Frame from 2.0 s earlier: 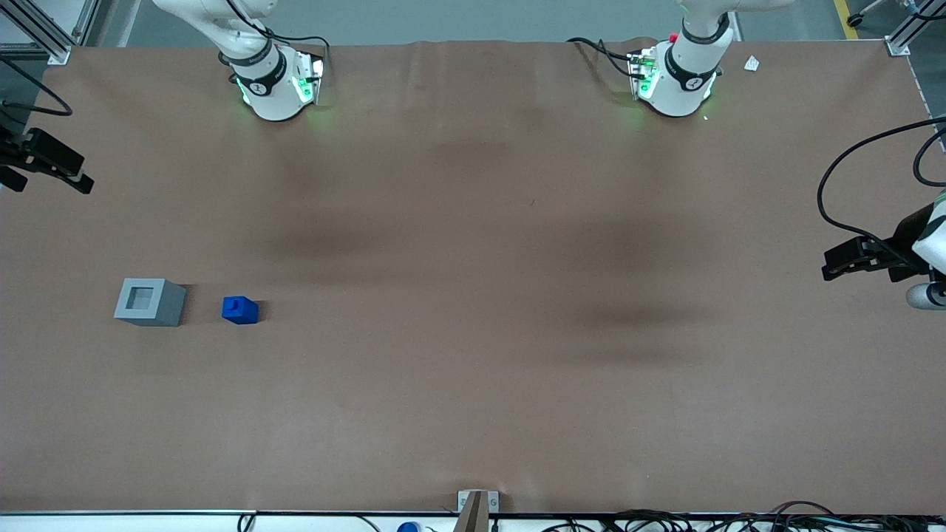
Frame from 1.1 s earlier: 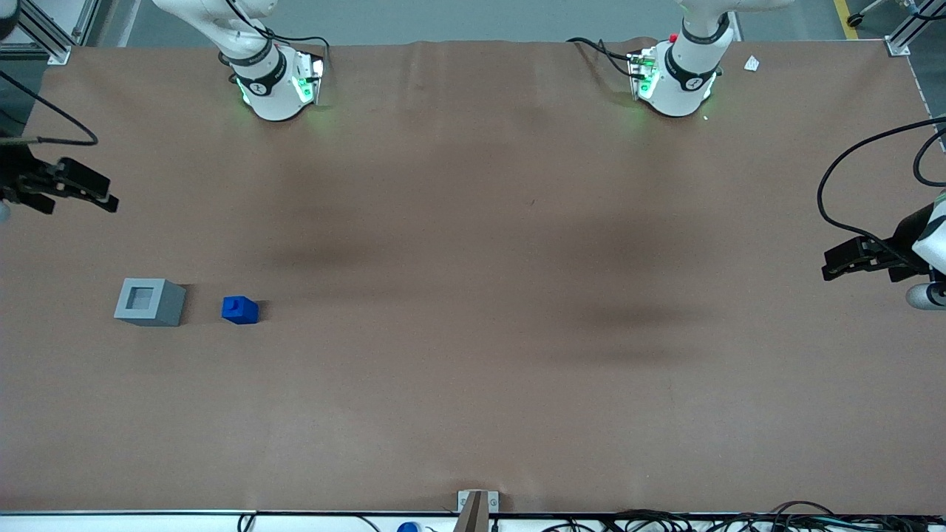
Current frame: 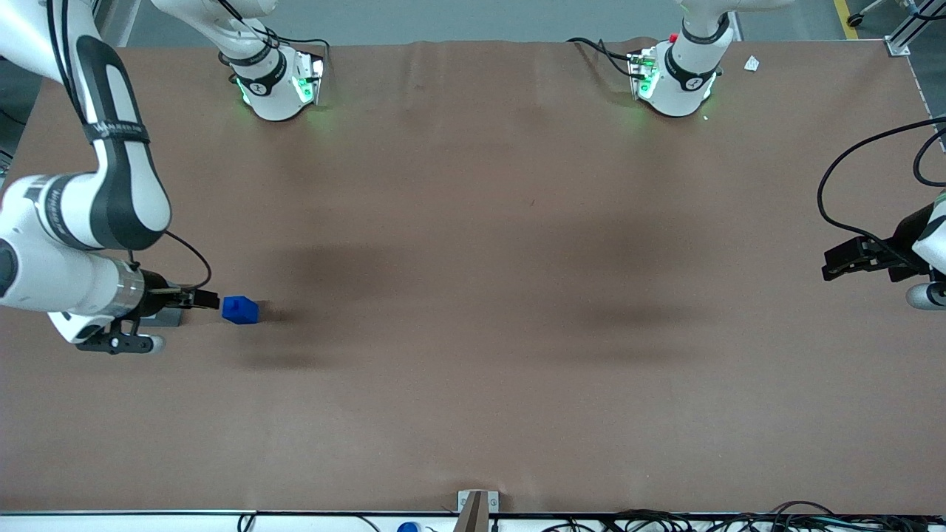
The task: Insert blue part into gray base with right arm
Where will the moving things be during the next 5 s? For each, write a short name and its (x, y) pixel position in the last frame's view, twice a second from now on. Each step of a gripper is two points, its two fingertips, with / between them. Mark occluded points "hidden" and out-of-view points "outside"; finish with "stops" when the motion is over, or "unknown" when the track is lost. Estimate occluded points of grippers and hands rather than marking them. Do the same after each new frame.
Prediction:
blue block part: (239, 309) (239, 309) (239, 309) (238, 309) (237, 310) (206, 314) (158, 311) (120, 306) (117, 300) (117, 297) (123, 294)
gripper: (172, 302)/(216, 303) (205, 308)/(245, 309) (212, 309)/(251, 310) (218, 307)/(252, 307) (225, 307)/(246, 307) (188, 311)/(210, 312) (126, 310)/(149, 313) (101, 302)/(124, 303) (99, 296)/(121, 297) (102, 293)/(124, 293) (107, 289)/(128, 290)

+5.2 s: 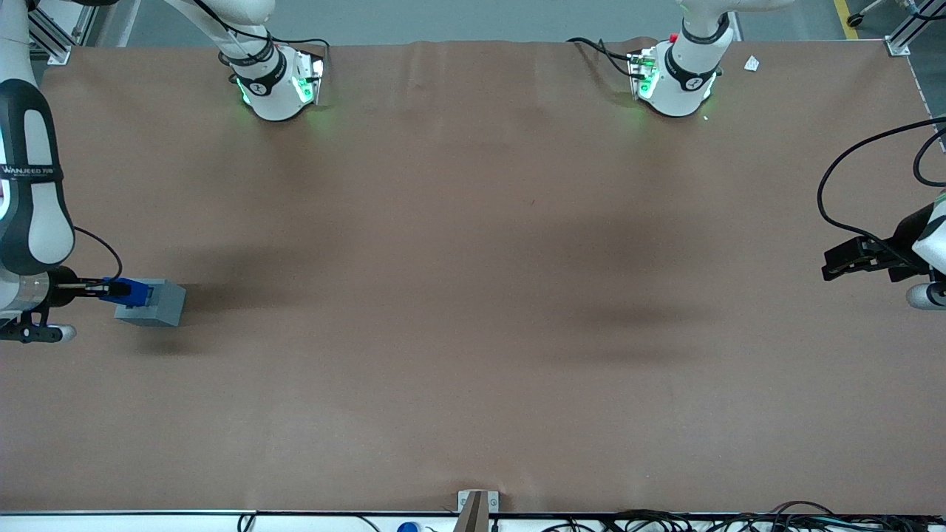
gripper: (107, 289)/(129, 289) (112, 289)/(133, 290) (112, 289)/(133, 290) (112, 289)/(133, 290) (112, 289)/(133, 290) (112, 289)/(133, 290) (111, 291)/(132, 292) (111, 291)/(132, 292) (111, 292)/(132, 293) (112, 296)/(133, 297) (122, 298)/(147, 299)

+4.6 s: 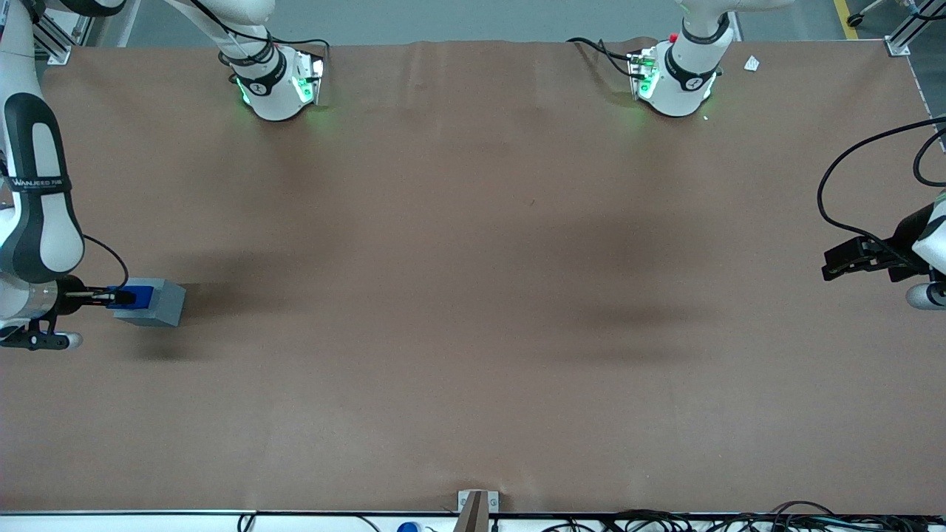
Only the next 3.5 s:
gripper: (112, 297)/(133, 298) (122, 297)/(147, 299) (121, 298)/(147, 299) (98, 301)/(134, 303) (54, 295)/(100, 296) (18, 254)/(74, 255) outside/(63, 243) (17, 243)/(80, 239)

